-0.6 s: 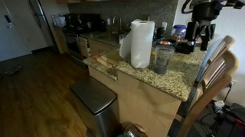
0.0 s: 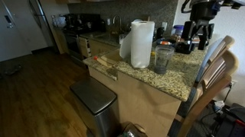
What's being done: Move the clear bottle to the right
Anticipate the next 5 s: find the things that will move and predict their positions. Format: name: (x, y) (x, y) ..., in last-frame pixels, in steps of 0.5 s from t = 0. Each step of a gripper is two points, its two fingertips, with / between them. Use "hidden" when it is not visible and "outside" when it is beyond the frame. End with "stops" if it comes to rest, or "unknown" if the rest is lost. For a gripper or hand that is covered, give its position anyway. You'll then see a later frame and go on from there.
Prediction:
clear plastic bottle: (163, 59) (163, 59) (163, 59) (163, 59) (163, 59) (163, 59) (163, 59) (163, 59) (163, 59) (164, 57) (166, 51)
gripper: (200, 50)/(187, 51) (185, 43)/(170, 41) (185, 43)/(170, 40) (181, 42)/(166, 39) (178, 43)/(164, 41) (178, 47)/(164, 45) (178, 47)/(163, 45) (178, 50)/(163, 49) (177, 51)/(164, 50) (173, 52)/(168, 52) (176, 45)/(175, 45)

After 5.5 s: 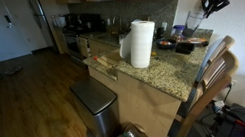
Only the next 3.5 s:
clear plastic bottle: (192, 24) (192, 23) (181, 23) (180, 23) (185, 34) (179, 35) (183, 46) (188, 56)
black plastic tray: (185, 48) (185, 48) (185, 48) (185, 48) (185, 48) (185, 48) (187, 44) (190, 40)
gripper: (207, 17)/(205, 17) (203, 25)/(201, 24) (188, 18)/(186, 18) (187, 12)/(186, 12) (192, 25)/(190, 25) (188, 27)/(186, 27) (184, 26)/(181, 26) (187, 23)/(177, 24)

